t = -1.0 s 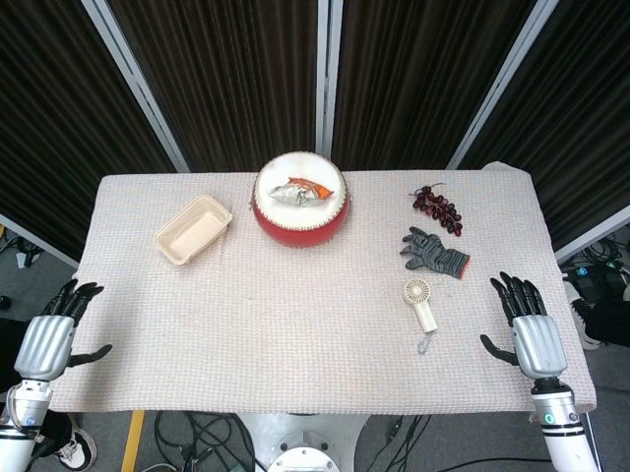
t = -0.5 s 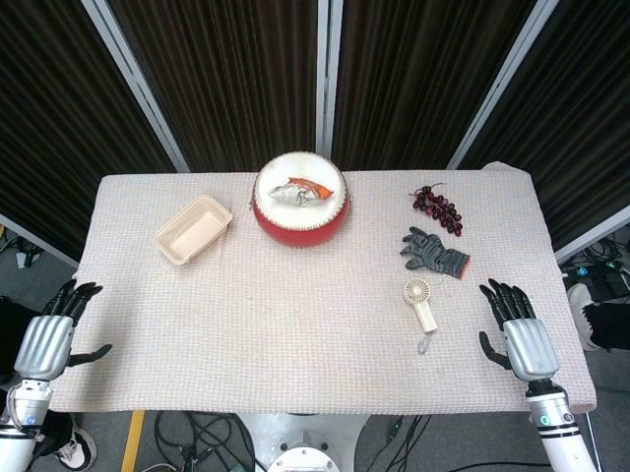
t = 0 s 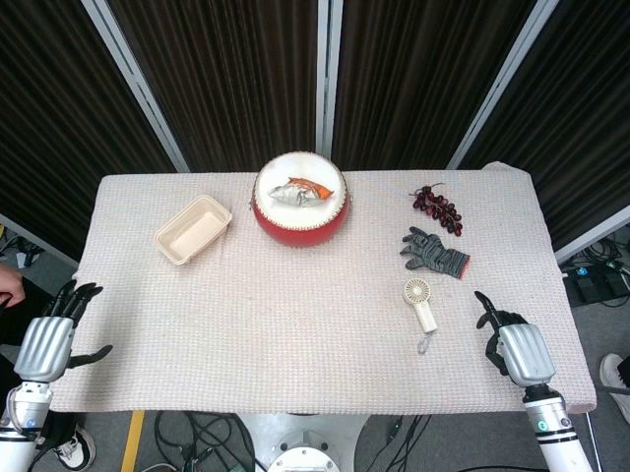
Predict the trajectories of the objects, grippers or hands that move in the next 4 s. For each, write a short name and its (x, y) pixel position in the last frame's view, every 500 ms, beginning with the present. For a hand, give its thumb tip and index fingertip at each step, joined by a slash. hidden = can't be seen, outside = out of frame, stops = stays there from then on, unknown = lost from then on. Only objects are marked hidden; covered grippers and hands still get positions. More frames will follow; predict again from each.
left robot hand: (111, 347)/(102, 288) (108, 350)/(98, 291) (103, 351)/(93, 293) (100, 352)/(90, 294) (99, 352)/(88, 295) (98, 351)/(87, 294) (99, 350)/(88, 292) (102, 349)/(91, 290) (104, 348)/(93, 289)
right robot hand: (489, 347)/(475, 292) (474, 352)/(458, 302) (455, 350)/(438, 309) (440, 343)/(423, 305) (440, 343)/(423, 305) (438, 343)/(422, 305) (444, 337)/(430, 297) (476, 325)/(464, 277) (507, 323)/(499, 266)

